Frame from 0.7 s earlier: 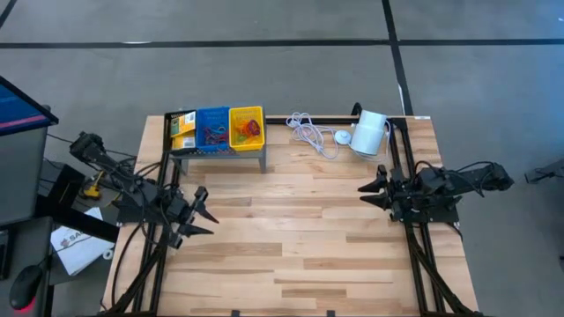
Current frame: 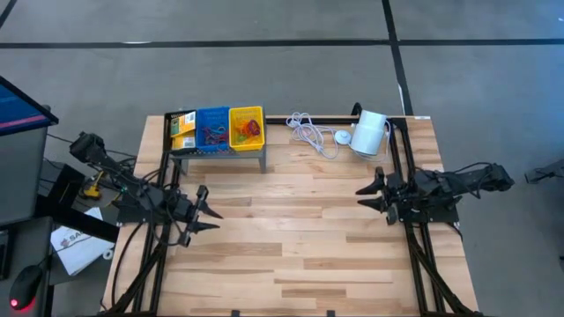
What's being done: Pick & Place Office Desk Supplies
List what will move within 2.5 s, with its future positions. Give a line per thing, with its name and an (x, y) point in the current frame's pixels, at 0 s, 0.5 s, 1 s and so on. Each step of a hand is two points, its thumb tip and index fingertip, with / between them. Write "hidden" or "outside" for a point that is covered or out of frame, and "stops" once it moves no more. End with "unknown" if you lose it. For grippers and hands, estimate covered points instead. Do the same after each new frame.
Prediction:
human hand: outside outside outside outside (0, 304)/(10, 290) (1, 292)/(22, 276)

